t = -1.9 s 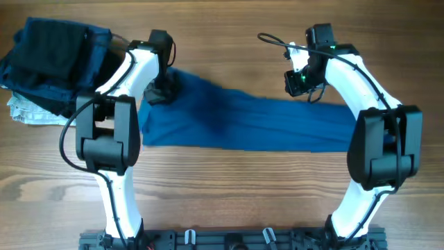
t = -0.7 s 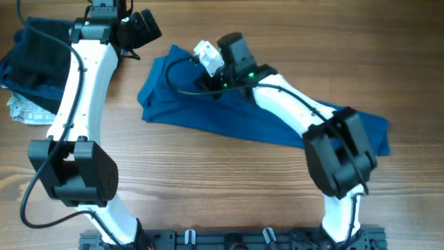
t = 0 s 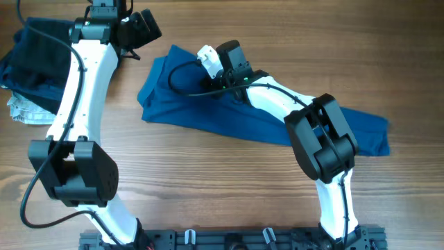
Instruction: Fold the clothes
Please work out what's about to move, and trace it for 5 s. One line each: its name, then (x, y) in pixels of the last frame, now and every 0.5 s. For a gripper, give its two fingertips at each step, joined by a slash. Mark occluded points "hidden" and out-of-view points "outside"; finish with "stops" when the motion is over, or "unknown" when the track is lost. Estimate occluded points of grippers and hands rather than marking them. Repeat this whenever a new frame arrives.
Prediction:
robot's right gripper: (199, 82)/(208, 73) (199, 77)/(199, 77) (201, 101)/(202, 101) (209, 97)/(209, 96) (198, 111)/(198, 111) (193, 114)/(194, 114) (196, 98)/(212, 97) (228, 95)/(235, 93) (244, 119)/(245, 119) (260, 114)/(260, 114) (268, 138)/(268, 138)

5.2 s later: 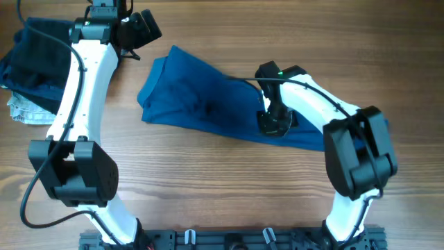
blue garment: (248, 110) (248, 110) (249, 107) (250, 104) (254, 103) (262, 106) (266, 103) (269, 100) stops
robot's right gripper: (272, 136)/(272, 136) (300, 143)/(300, 143) (329, 133)/(329, 133) (337, 128)/(338, 128) (339, 98)/(339, 98) (357, 126)/(357, 126) (358, 103)/(360, 104) (382, 109)/(384, 110) (379, 108)/(394, 116) (401, 97)/(408, 102) (390, 102)/(397, 106)

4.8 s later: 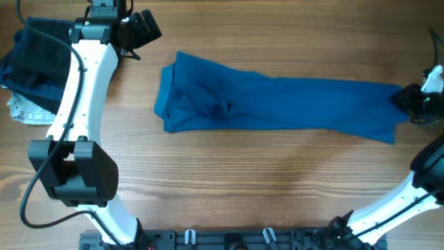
robot's right gripper: (392, 98)/(399, 102) (391, 103)/(399, 108) (383, 104)/(392, 108) (385, 105)/(397, 111) (392, 108)/(396, 110) (399, 105)/(399, 105) (408, 84)/(410, 84) (401, 97)/(410, 100) (394, 104)/(402, 108) (395, 104)/(402, 108) (391, 108)/(396, 110)

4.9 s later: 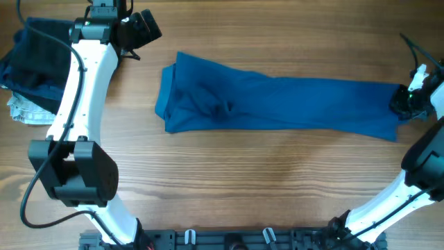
blue garment: (271, 101) (272, 100) (273, 99) (273, 99) (273, 99) (279, 97) (293, 92) (273, 94) (254, 95) (246, 96) (246, 96)
robot's right gripper: (393, 106)/(398, 108) (396, 106)/(397, 106) (407, 82)/(407, 82) (392, 78)/(422, 89) (381, 96)/(408, 103) (386, 95)/(390, 96) (413, 71)/(414, 71) (309, 57)/(310, 57) (239, 79)/(258, 79) (277, 83)/(277, 83) (246, 97)/(248, 97)

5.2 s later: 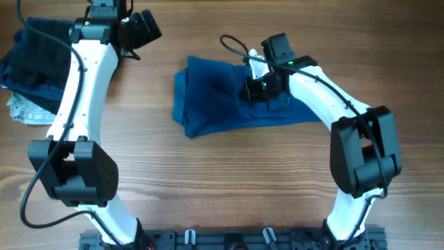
robot's left gripper: (122, 45)/(153, 29) (122, 45)/(153, 29) (122, 45)/(153, 29) (122, 45)/(153, 29) (122, 45)/(153, 29) (136, 39)/(158, 27) (203, 95)/(203, 95) (195, 85)/(195, 85) (109, 62)/(140, 45) stops
robot's right gripper: (239, 97)/(241, 97) (249, 65)/(250, 65) (243, 65)/(247, 64) (244, 96)/(247, 96) (237, 99)/(242, 99) (304, 60)/(336, 68) stops

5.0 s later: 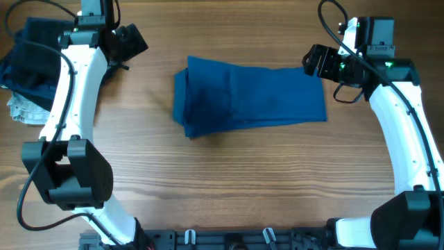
blue garment: (246, 96) (246, 96) (246, 96) (246, 96) (246, 96) (260, 94) (259, 94) (254, 94) (248, 94) (243, 95) (243, 95)
robot's right gripper: (305, 60)/(337, 68) (305, 60)/(337, 68) (305, 60)/(337, 68) (308, 49)/(339, 54) (315, 87)/(324, 88) (319, 89)/(319, 89) (355, 64)/(356, 65) (259, 67)/(259, 68) (235, 72)/(235, 72) (204, 83)/(220, 81) (244, 55)/(244, 55)

